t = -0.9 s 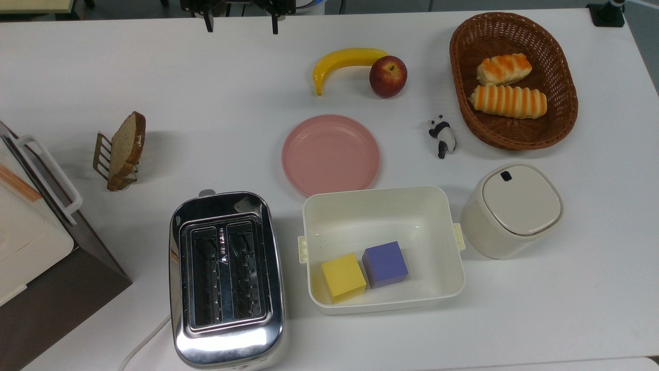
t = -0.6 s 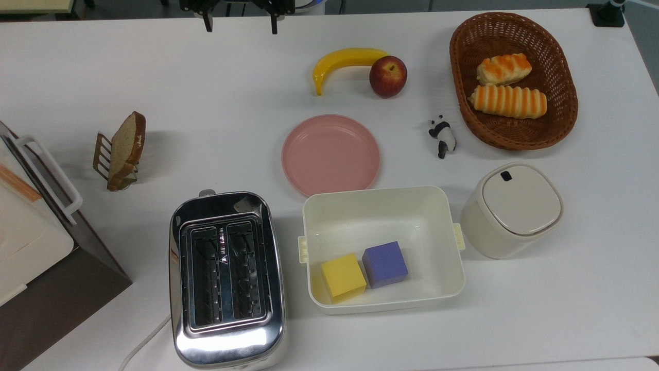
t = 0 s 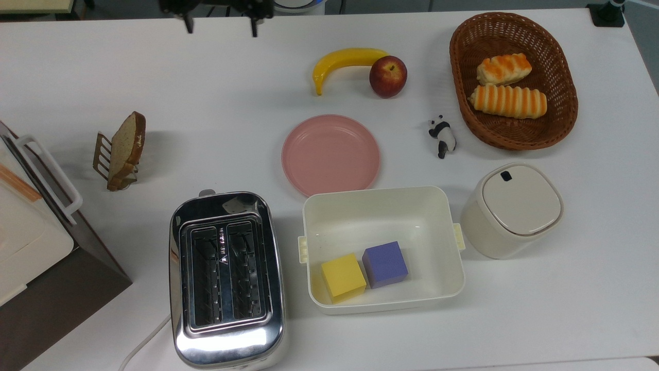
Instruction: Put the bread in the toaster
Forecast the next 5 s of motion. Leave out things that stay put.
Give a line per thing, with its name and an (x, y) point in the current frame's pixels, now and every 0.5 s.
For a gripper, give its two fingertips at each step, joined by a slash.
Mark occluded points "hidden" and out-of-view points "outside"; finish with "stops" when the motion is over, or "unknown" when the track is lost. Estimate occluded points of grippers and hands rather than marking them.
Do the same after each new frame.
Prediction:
slice of bread: (126, 150) (126, 150) (126, 150) (125, 151) (124, 153) (123, 153) (119, 152) (93, 141) (111, 142) (152, 173) (221, 214)
gripper: (193, 29)/(251, 33) (152, 55)/(209, 60) (115, 84)/(169, 91) (97, 112)/(143, 116) (102, 120)/(145, 123) (110, 123)/(144, 123) (123, 127)/(141, 127) (90, 105)/(97, 105) (106, 100)/(113, 100) (147, 125)/(156, 125) (226, 170)/(234, 169)

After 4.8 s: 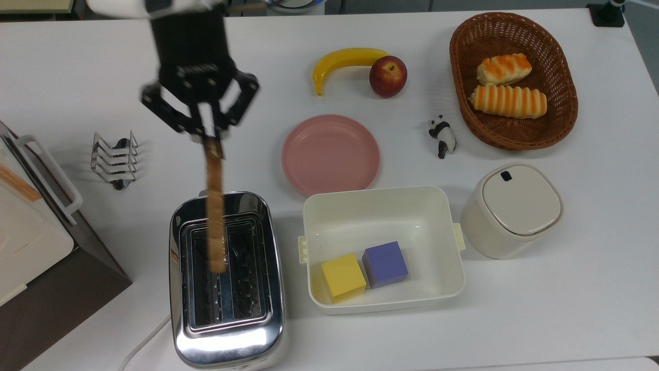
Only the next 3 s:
slice of bread: (215, 205) (234, 232) (244, 255) (250, 269) stops
gripper: (210, 158)/(217, 157) (232, 191)/(239, 190) (214, 198)/(248, 192) (198, 172)/(262, 162) (222, 87)/(282, 80) (220, 24)/(281, 25) (215, 12)/(276, 16)

